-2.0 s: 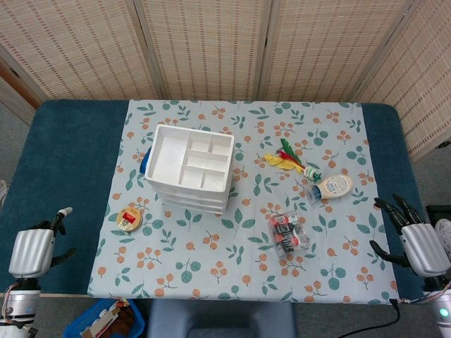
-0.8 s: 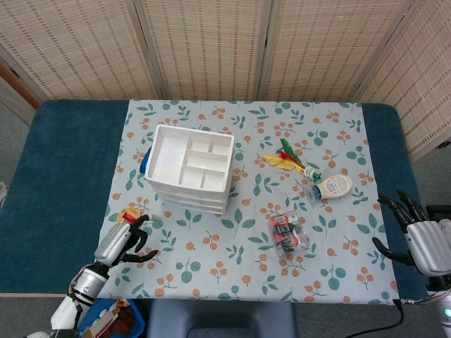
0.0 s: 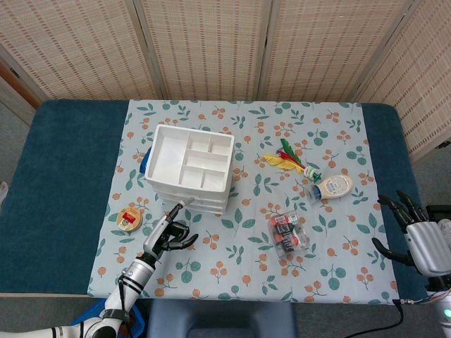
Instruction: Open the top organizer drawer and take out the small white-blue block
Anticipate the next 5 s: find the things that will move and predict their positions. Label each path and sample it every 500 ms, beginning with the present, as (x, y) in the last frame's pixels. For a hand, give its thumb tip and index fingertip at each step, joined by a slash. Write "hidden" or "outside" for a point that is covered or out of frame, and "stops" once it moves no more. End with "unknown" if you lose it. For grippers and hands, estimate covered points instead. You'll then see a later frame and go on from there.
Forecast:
clear plastic top drawer: (190, 172) (190, 172) (192, 171) (193, 174) (193, 179) (193, 180) (193, 180) (193, 180) (193, 180) (193, 183) (192, 191)
short wooden pencil with red tip: hidden hidden hidden hidden (195, 199) (194, 199) (194, 199) (194, 199) (194, 199) (194, 202) (192, 210)
left robot hand: (197, 235)/(193, 200) (201, 227)/(191, 196) (205, 223)/(198, 195) (204, 222)/(199, 199) (203, 227)/(197, 204) (197, 234)/(191, 206) (183, 236)/(179, 203) (181, 231)/(180, 199) (184, 228)/(183, 195) (186, 227)/(185, 200) (183, 231)/(182, 206)
right robot hand: (373, 238)/(378, 196) (375, 238)/(381, 196) (376, 238)/(383, 196) (378, 238)/(385, 196) (378, 239)/(385, 196) (377, 238)/(385, 196) (376, 237)/(384, 195) (378, 237)/(387, 194) (381, 237)/(390, 195) (382, 237)/(391, 196) (379, 237)/(388, 194)

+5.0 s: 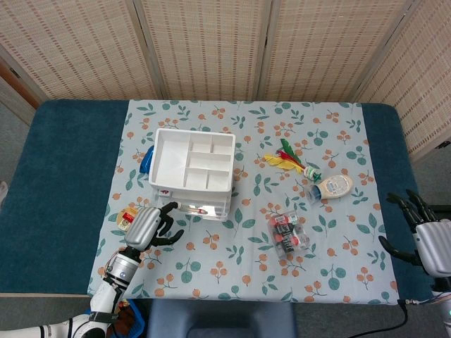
clear plastic top drawer: (192, 191) (190, 202) (189, 208) stops
small white-blue block: (165, 190) (163, 198) (161, 203) (161, 204) (161, 204) (161, 204) (161, 204) (161, 204) (161, 204) (162, 201) (163, 198)
short wooden pencil with red tip: (192, 210) (189, 220) (187, 226) stops
left robot hand: (183, 231)/(182, 206) (179, 239)/(178, 215) (174, 245)/(173, 220) (168, 249)/(168, 218) (155, 234)/(165, 213) (155, 223)/(172, 209) (153, 225)/(172, 211) (144, 229)/(162, 216) (143, 225)/(158, 213) (145, 221)/(160, 208) (146, 217)/(164, 203)

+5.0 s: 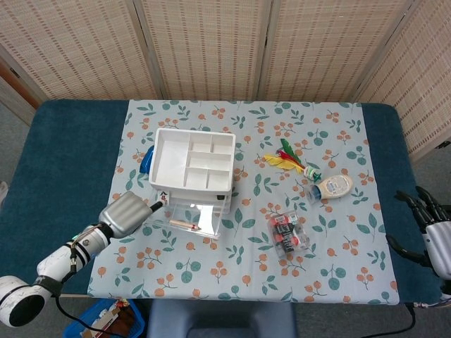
small white-blue block: (163, 198) (163, 198) (164, 201) (164, 208) (165, 208) (168, 209) (177, 209) (178, 209) (178, 209) (178, 209) hidden
left robot hand: (147, 216)/(164, 203) (143, 215)/(163, 197) (143, 218)/(164, 200) (147, 217)/(165, 204) (140, 217)/(156, 203) (147, 221)/(162, 209) (153, 219)/(169, 207) (151, 212)/(169, 197) (167, 211)/(186, 196) (175, 213)/(195, 203) (176, 213)/(195, 205)
right robot hand: (387, 235)/(396, 192) (390, 237)/(399, 194) (390, 237)/(399, 193) (392, 237)/(400, 194) (392, 237)/(401, 194) (393, 238)/(402, 194) (394, 238)/(404, 194) stops

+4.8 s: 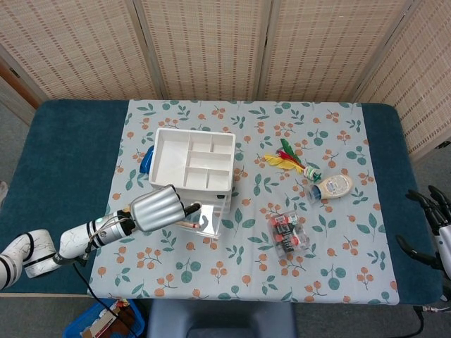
left robot hand: (179, 214)/(199, 206) (173, 212)/(189, 204) (174, 211)/(195, 208) (174, 211)/(194, 210) (175, 210)/(193, 212) (176, 210)/(195, 213) (178, 211)/(196, 215) (180, 210)/(197, 214) (174, 204)/(193, 206) (151, 199)/(167, 195) (120, 210)/(133, 201)

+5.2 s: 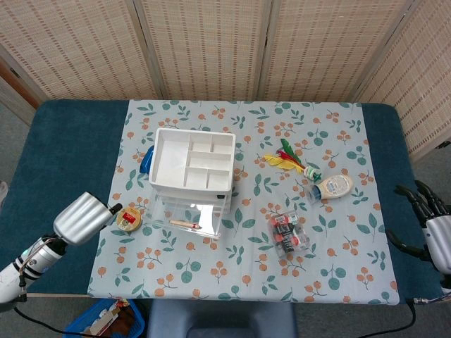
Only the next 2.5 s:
small white-blue block: hidden hidden (154, 251) (174, 240) stops
left robot hand: (108, 219)/(121, 207) (134, 254)/(147, 242) (141, 261)/(156, 240) (117, 250)/(127, 223) (76, 244)/(76, 211) (74, 246)/(70, 213)
right robot hand: (387, 230)/(396, 187) (389, 231)/(398, 187) (389, 231)/(398, 187) (386, 232)/(394, 188) (379, 237)/(385, 195) (379, 245)/(386, 204)

